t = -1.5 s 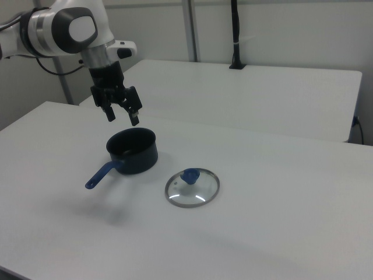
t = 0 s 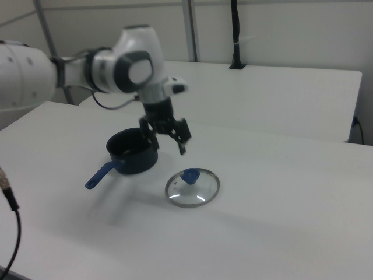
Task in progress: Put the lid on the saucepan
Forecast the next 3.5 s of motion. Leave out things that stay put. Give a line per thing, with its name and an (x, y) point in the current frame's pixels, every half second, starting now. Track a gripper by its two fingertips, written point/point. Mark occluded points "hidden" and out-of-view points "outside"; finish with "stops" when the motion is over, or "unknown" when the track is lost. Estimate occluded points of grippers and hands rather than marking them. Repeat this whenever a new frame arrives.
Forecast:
glass lid with blue knob: (192, 187) (193, 187) (194, 188) (189, 172) (172, 153) (147, 141) (130, 135) (128, 139)
robot gripper: (156, 149)/(182, 153) (167, 161)/(190, 164) (179, 173)/(197, 175) (179, 163)/(195, 165) (162, 144)/(177, 147) (137, 133)/(152, 135) (120, 126)/(136, 128) (116, 128)/(137, 130)

